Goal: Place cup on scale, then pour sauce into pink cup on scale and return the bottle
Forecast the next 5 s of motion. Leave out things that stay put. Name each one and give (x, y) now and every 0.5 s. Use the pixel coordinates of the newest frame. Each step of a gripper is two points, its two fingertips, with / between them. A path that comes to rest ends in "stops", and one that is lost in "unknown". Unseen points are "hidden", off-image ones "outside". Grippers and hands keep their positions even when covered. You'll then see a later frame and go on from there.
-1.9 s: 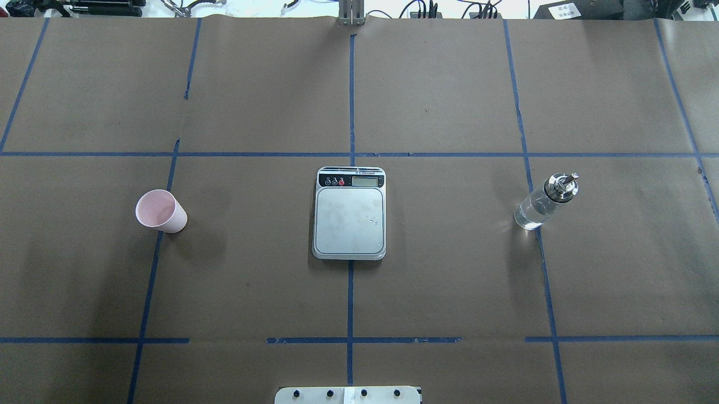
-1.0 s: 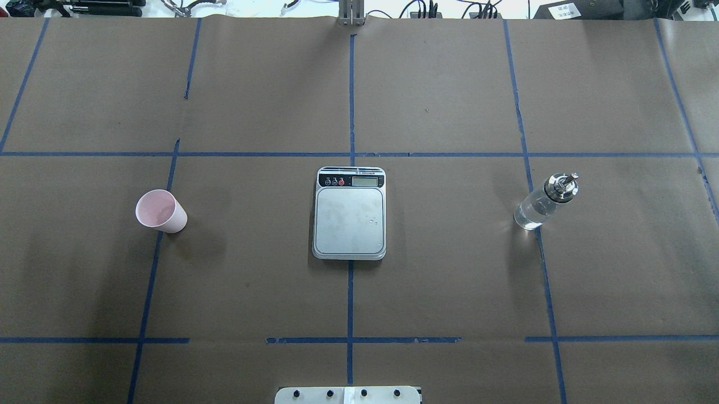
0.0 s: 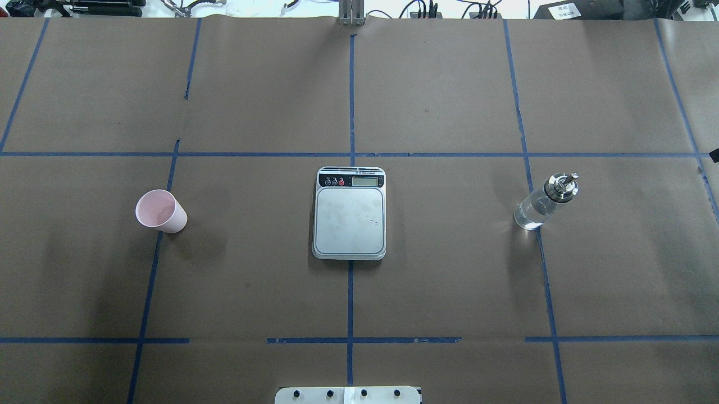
pink cup: (161, 211) (161, 211) (161, 211) (161, 211) (163, 215) (169, 221) (214, 195) (295, 178) (327, 197) (344, 208) (346, 209)
robot's left gripper: outside outside/(25, 156) (91, 194)/(128, 199) (115, 213)/(150, 217) (129, 220)/(158, 224) (152, 220)/(153, 221) (194, 192)/(196, 192) (292, 178)/(294, 178) (319, 196)/(321, 196) (324, 212)/(326, 212) (326, 212)/(327, 212)
robot's right gripper: (714, 157)/outside (689, 157)/outside (684, 157)/outside (684, 159)/(718, 150) (683, 162)/(718, 152) (682, 163)/(717, 153) (675, 151)/(709, 141) (658, 144)/(693, 134) (653, 148)/(687, 138) stops

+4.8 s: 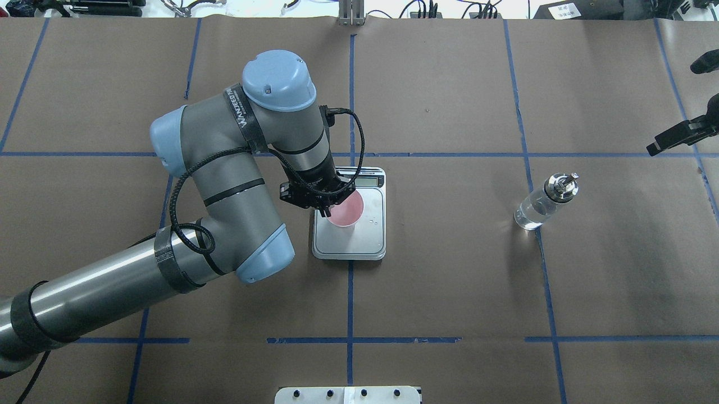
robot's left gripper: (325, 212)/(326, 212) (328, 211)/(329, 211) (329, 213)/(331, 213) (319, 212)/(347, 209) (293, 192)/(334, 187) (252, 147)/(294, 138) (238, 122)/(280, 111) (225, 112)/(267, 103) (188, 103)/(231, 100) (165, 99)/(209, 99) (163, 98)/(207, 99)
robot's right gripper: (651, 151)/(686, 141) (651, 151)/(686, 141) (651, 151)/(686, 141) (651, 151)/(685, 141) (630, 145)/(665, 136) (599, 153)/(630, 148) (589, 192)/(619, 181) (548, 235)/(579, 218) (532, 232)/(568, 216) (535, 218)/(575, 207) (531, 214)/(573, 208)

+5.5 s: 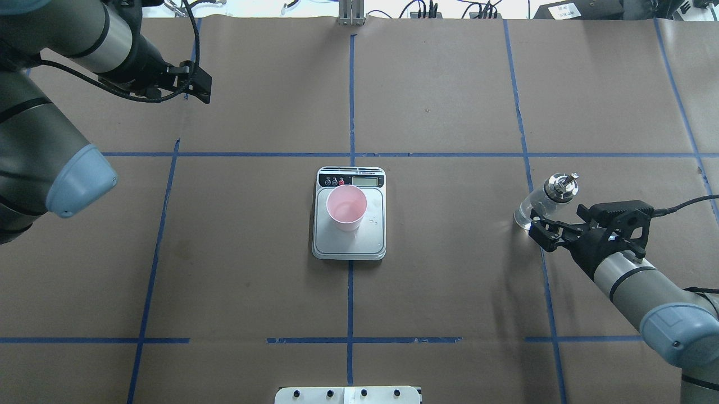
clear glass bottle with metal spout: (545, 203) (545, 203) (545, 203) (545, 203) (545, 203) (544, 203) (545, 201) (538, 198) (504, 190) (454, 184) (430, 188)
robot's left gripper: (161, 97)/(206, 98) (161, 97)/(207, 97) (161, 97)/(207, 97) (161, 99)/(206, 99) (159, 98)/(205, 99) (159, 98)/(205, 99) (157, 97)/(203, 97) (154, 96)/(201, 97) (143, 99)/(189, 102) (137, 102)/(183, 107) (123, 94)/(169, 104)
robot's right gripper: (532, 208)/(575, 206) (522, 205)/(565, 205) (517, 204)/(559, 204) (520, 202)/(562, 202) (522, 200)/(564, 199) (520, 200)/(561, 200) (524, 197)/(553, 197) (513, 192)/(544, 189) (481, 185)/(513, 178) (433, 184)/(466, 174) (407, 201)/(438, 189)

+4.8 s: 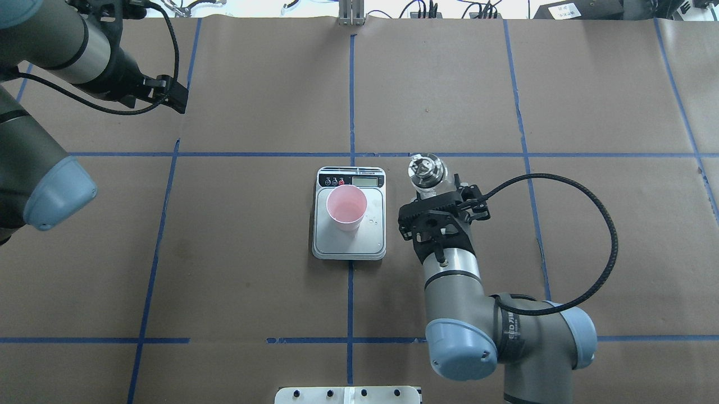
clear glass bottle with metal spout: (433, 185) (426, 192) (419, 197) (420, 191) (417, 186) (411, 180) (416, 172) (421, 164) (423, 160) (425, 156) (428, 153)
robot's left gripper: (133, 100)/(179, 108) (93, 78)/(140, 92) (28, 60)/(76, 79) (13, 64)/(60, 84) stops
robot's right gripper: (413, 194)/(445, 183) (411, 204)/(438, 188) (420, 201)/(438, 181) (424, 195)/(438, 174) (423, 191)/(432, 170) (418, 183)/(424, 163) (426, 173)/(427, 152) (432, 166)/(428, 145) (434, 162)/(427, 141) (436, 158)/(427, 136) (440, 155)/(430, 134)

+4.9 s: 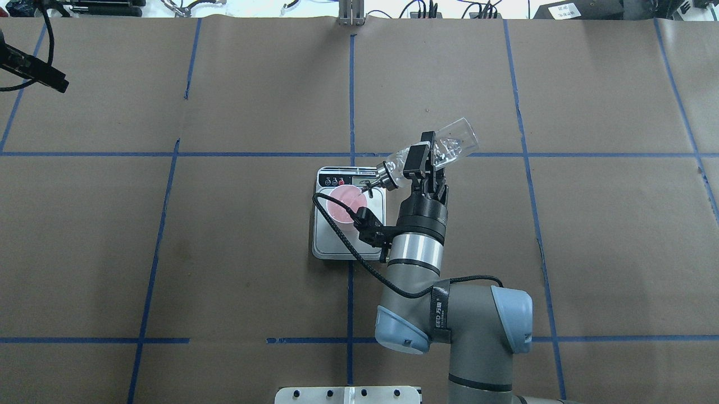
clear glass bottle with metal spout: (428, 154) (432, 150) (440, 149) (444, 158) (434, 167) (456, 180) (502, 182) (530, 184) (536, 185) (535, 190) (533, 194)
robot's right gripper: (440, 155)/(429, 134) (443, 152)/(434, 130) (450, 152)/(445, 129) (449, 161)/(456, 138) (433, 170)/(457, 152) (442, 181)/(475, 172) (482, 179)/(514, 179) (510, 180)/(541, 185) (516, 182)/(546, 187) (518, 185)/(548, 191) (518, 187)/(548, 192)

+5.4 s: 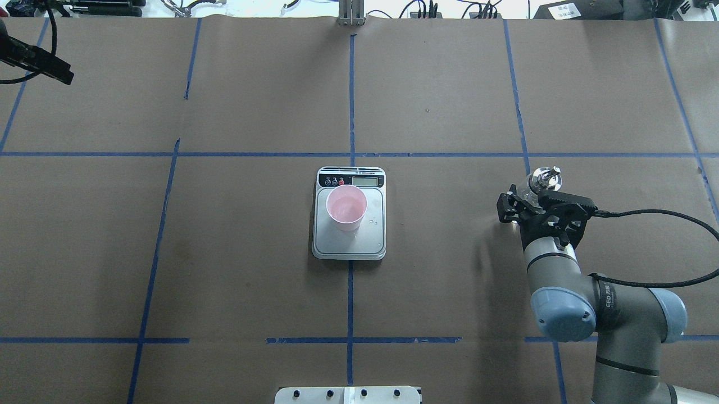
robot's left gripper: (17, 60)/(68, 78) (17, 60)/(68, 78) (17, 61)/(67, 78) (16, 64)/(66, 81) (18, 64)/(66, 83) outside/(47, 77) outside outside outside outside outside
robot's right gripper: (515, 187)/(553, 195) (510, 190)/(552, 200) (515, 214)/(559, 222) (532, 242)/(578, 246) (565, 249)/(614, 243) (624, 223)/(672, 208) (686, 159)/outside outside outside outside outside

